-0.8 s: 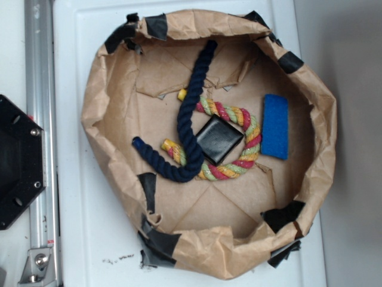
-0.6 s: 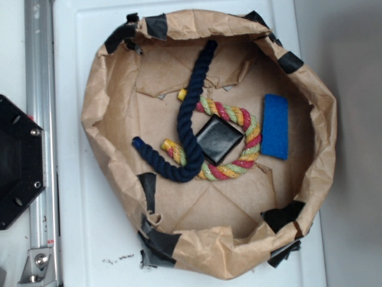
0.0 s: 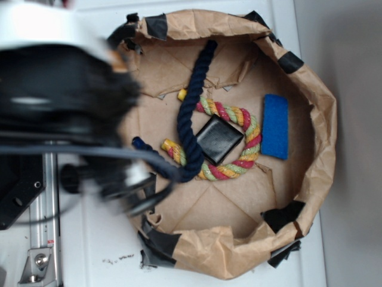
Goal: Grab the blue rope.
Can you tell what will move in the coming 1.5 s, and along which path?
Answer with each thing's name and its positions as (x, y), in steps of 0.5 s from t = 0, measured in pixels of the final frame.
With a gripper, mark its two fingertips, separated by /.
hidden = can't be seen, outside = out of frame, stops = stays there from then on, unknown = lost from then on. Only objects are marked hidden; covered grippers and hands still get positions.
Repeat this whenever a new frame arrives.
black robot gripper: (122, 105)/(136, 182) (162, 125)/(180, 197) (187, 141)/(203, 198) (189, 148)/(196, 178)

